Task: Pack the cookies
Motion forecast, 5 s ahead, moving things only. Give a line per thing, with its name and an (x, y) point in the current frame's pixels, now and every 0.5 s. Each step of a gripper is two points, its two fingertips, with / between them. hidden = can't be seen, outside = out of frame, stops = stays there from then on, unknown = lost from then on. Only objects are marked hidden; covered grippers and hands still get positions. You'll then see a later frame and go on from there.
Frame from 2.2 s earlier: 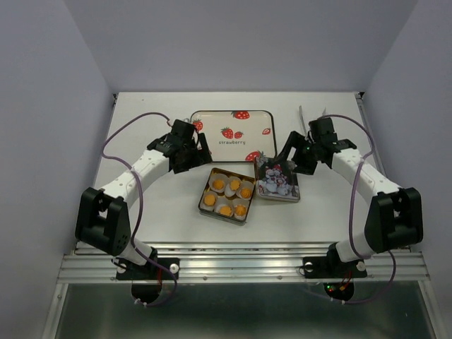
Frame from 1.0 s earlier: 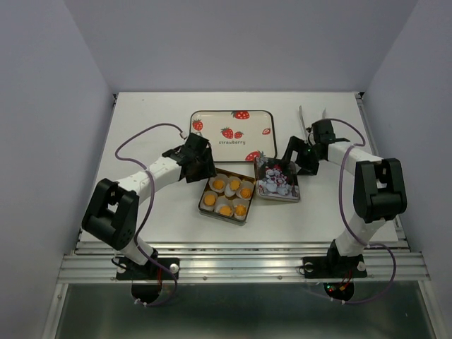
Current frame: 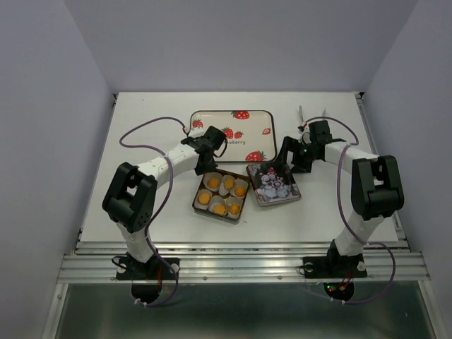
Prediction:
square tin with cookies: (221, 196) (219, 199) (221, 196) (219, 195) (210, 195) stops
snowman tin lid: (273, 184) (272, 189) (273, 187) (266, 184) (256, 183) (258, 194) stops
robot's left gripper: (203, 172)/(207, 170) (200, 175)/(204, 173) (197, 177)/(200, 176) (195, 178)/(198, 176) (194, 179)/(197, 177) (192, 169)/(208, 162) (227, 143)/(250, 140) (238, 164)/(260, 164) (231, 180)/(254, 179) (237, 173)/(260, 168) (232, 181)/(253, 174)
robot's right gripper: (273, 165)/(289, 171) (272, 164)/(289, 171) (278, 169)/(296, 178) (271, 176)/(287, 185) (264, 160)/(274, 171) (272, 166)/(286, 178) (275, 174)/(292, 184) (279, 186)/(296, 196) (277, 175)/(294, 184) (277, 171)/(295, 180) (277, 171)/(294, 180)

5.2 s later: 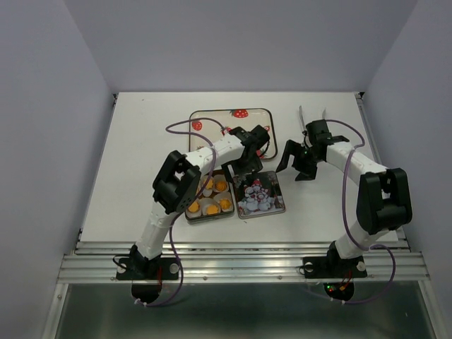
snowman tin lid: (258, 194) (268, 195) (275, 197) (275, 197) (275, 197) (275, 196) (275, 193) (272, 187) (259, 181) (234, 180) (213, 191)
robot's left gripper: (231, 181)/(252, 174) (242, 183)/(262, 175) (251, 179)/(272, 173) (246, 181)/(268, 175) (250, 195)/(271, 189) (251, 198)/(267, 194) (252, 195)/(268, 191) (252, 184)/(268, 180) (237, 183)/(254, 179) (212, 182)/(230, 176) (185, 201)/(201, 192)
robot's right gripper: (276, 171)/(294, 179) (275, 169)/(293, 176) (278, 173)/(296, 182) (286, 182)/(303, 192) (283, 188)/(299, 197) (281, 185)/(295, 195) (282, 182)/(296, 191) (281, 179)/(295, 187) (264, 176)/(279, 183) (233, 166)/(248, 172) (213, 179)/(228, 183)

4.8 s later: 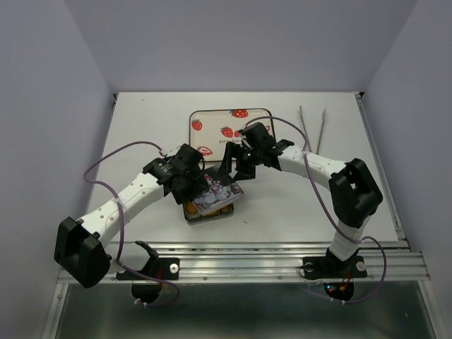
square tin with cookies: (208, 196) (207, 198) (205, 201) (204, 204) stops
snowman tin lid: (215, 190) (208, 194) (206, 195) (202, 198) (201, 196) (200, 196) (200, 195) (200, 195) (200, 195) (200, 196) (202, 200)
robot's left gripper: (190, 199)/(207, 190) (183, 200)/(202, 189) (181, 201)/(202, 187) (177, 209)/(197, 194) (175, 207)/(195, 190) (175, 205)/(190, 185) (173, 204)/(187, 183) (169, 209)/(181, 186) (170, 210)/(182, 188) (167, 211)/(181, 190) (165, 210)/(180, 189)
robot's right gripper: (217, 175)/(232, 179) (212, 184)/(228, 188) (211, 185)/(227, 189) (207, 189)/(223, 190) (205, 184)/(222, 184) (214, 167)/(231, 168) (210, 168)/(227, 168) (192, 146)/(202, 145) (191, 168)/(196, 166) (194, 173)/(198, 171) (196, 174)/(199, 173)

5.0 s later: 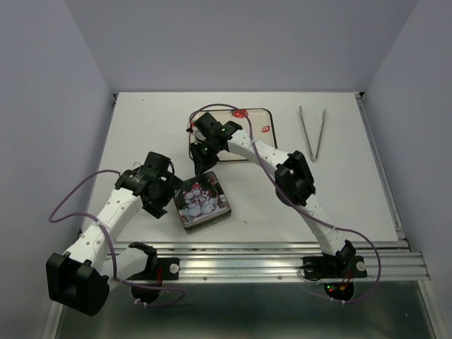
robot's left gripper: (165, 210)/(180, 189) (166, 208)/(181, 188) (166, 208)/(181, 188) (166, 207)/(181, 187) (167, 206)/(182, 186) (169, 210)/(185, 191) (178, 204)/(192, 182) (191, 220)/(205, 199) (187, 206)/(202, 186) (154, 186)/(168, 164) (138, 190)/(151, 168)
robot's right gripper: (196, 175)/(199, 174) (197, 176)/(200, 175) (191, 164)/(194, 163) (196, 175)/(198, 175) (194, 173)/(196, 171) (208, 172)/(210, 171) (210, 192)/(211, 192) (217, 207)/(218, 206) (207, 194)/(209, 193) (194, 183)/(196, 183) (183, 210)/(184, 210)

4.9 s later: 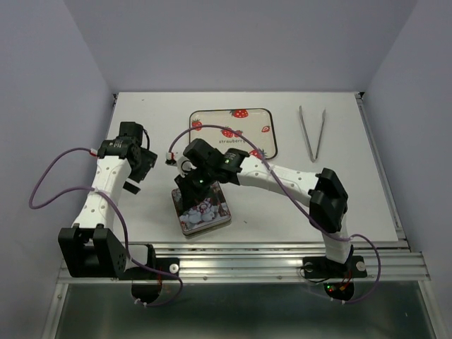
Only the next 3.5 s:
square tin with cookies: (202, 208) (202, 208) (202, 208) (202, 208) (204, 208) (211, 201) (218, 192) (221, 189)
snowman tin lid: (201, 206) (201, 207) (201, 207) (201, 207) (203, 206) (211, 198) (218, 189) (221, 186)
robot's left gripper: (138, 189)/(151, 167) (139, 197)/(152, 176) (150, 196)/(163, 175) (162, 211)/(177, 191) (173, 197)/(187, 181) (185, 189)/(200, 175) (197, 174)/(212, 160) (172, 135)/(187, 117)
robot's right gripper: (184, 208)/(184, 208) (191, 228)/(191, 228) (188, 196)/(188, 196) (212, 172)/(225, 171) (212, 187)/(224, 186) (222, 188)/(232, 189) (237, 176)/(245, 177) (240, 154)/(261, 160)

